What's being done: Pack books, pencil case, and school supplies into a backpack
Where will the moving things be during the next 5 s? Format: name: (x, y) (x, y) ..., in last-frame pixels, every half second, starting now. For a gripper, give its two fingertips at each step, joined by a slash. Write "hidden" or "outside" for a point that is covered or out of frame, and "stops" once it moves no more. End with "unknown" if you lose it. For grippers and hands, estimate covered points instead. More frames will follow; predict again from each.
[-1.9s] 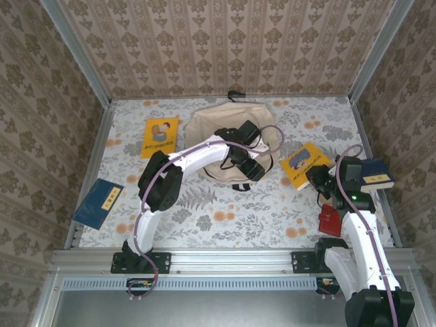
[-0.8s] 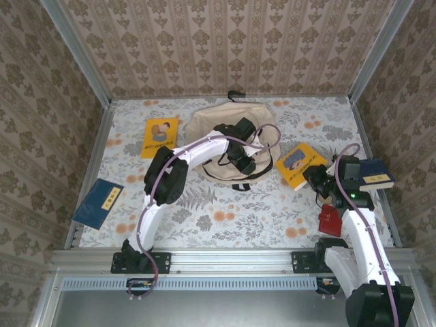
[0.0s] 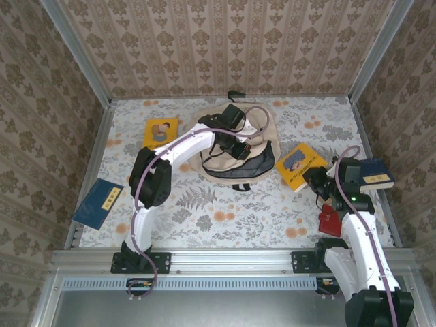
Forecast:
beige backpack: (234, 144) (236, 146) (239, 148) (240, 148) (239, 148) (237, 147) (237, 148) (239, 152) (243, 161) stops
yellow book with blue-haired figure: (301, 167) (287, 163) (271, 161) (249, 153) (237, 141) hidden (230, 138) (236, 139) (240, 147) hidden hidden
robot's left gripper: (248, 154)/(248, 154) (247, 126)/(247, 126) (252, 123)/(252, 123) (252, 124)/(252, 124) (248, 121)/(248, 121) (243, 121)/(243, 121) (238, 119)/(238, 119) (237, 124)/(237, 124) (236, 131)/(241, 132) (190, 126)/(208, 124) (158, 142)/(173, 135)
robot's right gripper: (306, 173)/(307, 176) (299, 171)/(301, 173) (280, 170)/(282, 171) (258, 161)/(260, 162) (244, 145)/(246, 147) (236, 135)/(238, 137) (241, 142)/(250, 156) (256, 152)/(267, 167) (283, 157)/(298, 171) (279, 152)/(301, 163) (267, 157)/(288, 165)

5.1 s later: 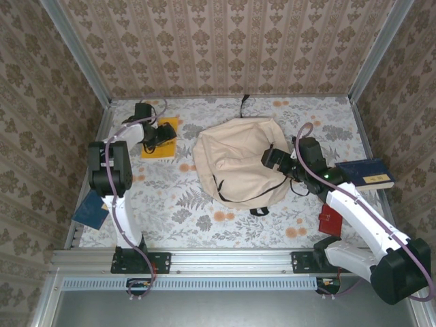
yellow book with boy illustration: (160, 138) (171, 159) (176, 173) (176, 177) (177, 180) (179, 189) (179, 189) (180, 189) (182, 186) (184, 184) (184, 181)
robot's left gripper: (159, 142)/(173, 135) (171, 159)/(184, 151) (172, 186)/(191, 177) (167, 168)/(184, 159) (171, 171)/(188, 164) (169, 183)/(186, 177) (154, 194)/(166, 185) (156, 200)/(167, 192) (160, 203)/(171, 194) (166, 199)/(174, 191) (175, 187)/(179, 182)
robot's right gripper: (266, 156)/(287, 165) (266, 158)/(287, 166) (261, 163)/(282, 171) (246, 175)/(267, 179) (239, 180)/(262, 182) (216, 185)/(237, 182) (192, 185)/(202, 182) (196, 187)/(203, 184) stops

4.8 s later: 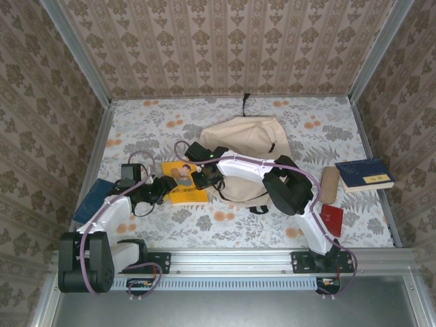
yellow book with boy illustration: (185, 183) (184, 179) (187, 157) (202, 137) (201, 134) (201, 132) (206, 131) (242, 137) (298, 138) (310, 151) (309, 154)
robot's left gripper: (172, 190)/(177, 183) (176, 186)/(177, 184) (180, 164)/(181, 163) (198, 144)/(199, 142) (195, 134)/(196, 132) (197, 131)/(198, 129) (198, 141)/(199, 134) (196, 153)/(208, 140) (241, 164)/(257, 165) (257, 172)/(270, 182) (263, 180)/(270, 187)
robot's right gripper: (200, 186)/(205, 184) (199, 185)/(206, 183) (212, 160)/(228, 163) (217, 148)/(227, 161) (218, 133)/(223, 152) (215, 131)/(217, 146) (218, 137)/(218, 140) (252, 139)/(254, 141) (306, 144)/(310, 146) (314, 157)/(317, 159) (314, 159)/(317, 161)

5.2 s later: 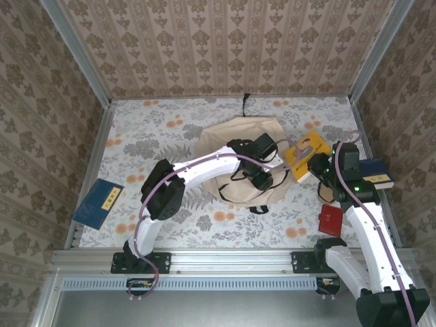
beige backpack: (244, 161) (246, 161) (247, 161) (247, 160) (247, 159) (246, 159) (245, 158) (243, 155) (241, 153) stops
yellow book with boy illustration: (308, 155) (310, 156) (301, 157) (276, 159) (264, 157) (250, 149) (244, 145) (243, 143) (242, 141) hidden hidden
robot's left gripper: (264, 178)/(268, 183) (262, 161)/(263, 162) (256, 135)/(256, 135) (260, 123)/(260, 123) (260, 122)/(260, 122) (260, 121)/(260, 121) (255, 118)/(255, 118) (251, 118)/(251, 118) (249, 118)/(249, 118) (217, 129)/(235, 130) (135, 171)/(157, 160)
robot's right gripper: (313, 159)/(316, 162) (319, 165)/(322, 167) (313, 164)/(316, 166) (287, 168)/(288, 170) (275, 162)/(276, 164) (264, 158)/(266, 160) (251, 143)/(253, 146) (244, 140)/(250, 151) (257, 149)/(263, 161) (288, 160)/(300, 172) (271, 158)/(292, 169)

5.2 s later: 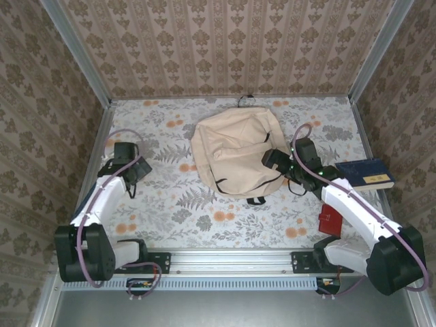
thin blue book with yellow label: (98, 204) (99, 203) (106, 200) (122, 192) (134, 186) (149, 182) (166, 180) (180, 179) stops
robot's left gripper: (119, 182)/(139, 166) (105, 207)/(118, 186) (110, 202)/(122, 181) (147, 180)/(160, 162) (136, 183)/(152, 166) (142, 191)/(158, 175) (174, 185)/(192, 173) (177, 186)/(197, 175) (155, 194)/(166, 184) (164, 193)/(171, 186) (166, 194)/(173, 187)
robot's right gripper: (267, 158)/(287, 168) (263, 157)/(283, 166) (262, 156)/(282, 166) (262, 156)/(282, 166) (262, 155)/(282, 165) (261, 156)/(281, 166) (257, 159)/(277, 168) (237, 159)/(255, 161) (199, 163)/(208, 160) (192, 172)/(197, 168) (193, 174)/(197, 171)

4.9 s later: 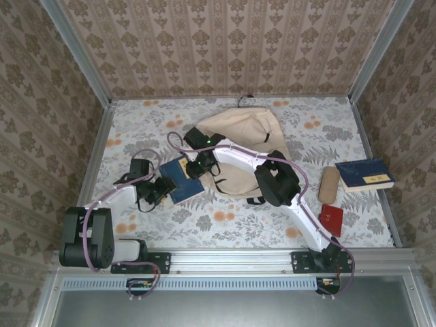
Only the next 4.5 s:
thin blue book with yellow label: (181, 179) (182, 178) (186, 174) (183, 167) (179, 155) (197, 131) (212, 122) (218, 119) (240, 127) (287, 133)
robot's left gripper: (166, 194)/(173, 187) (169, 192)/(176, 185) (179, 183)/(185, 176) (182, 178)/(183, 177) (176, 160)/(177, 159) (200, 134)/(200, 133) (217, 126)/(218, 125) (221, 127)/(221, 126) (216, 144)/(224, 133) (241, 155)/(255, 154)
robot's right gripper: (193, 174)/(197, 171) (194, 174)/(198, 171) (198, 170)/(202, 168) (197, 170)/(202, 168) (196, 153)/(212, 149) (223, 152)/(233, 164) (229, 128)/(230, 144) (235, 128)/(234, 136) (249, 135)/(250, 136) (297, 140)/(299, 141)

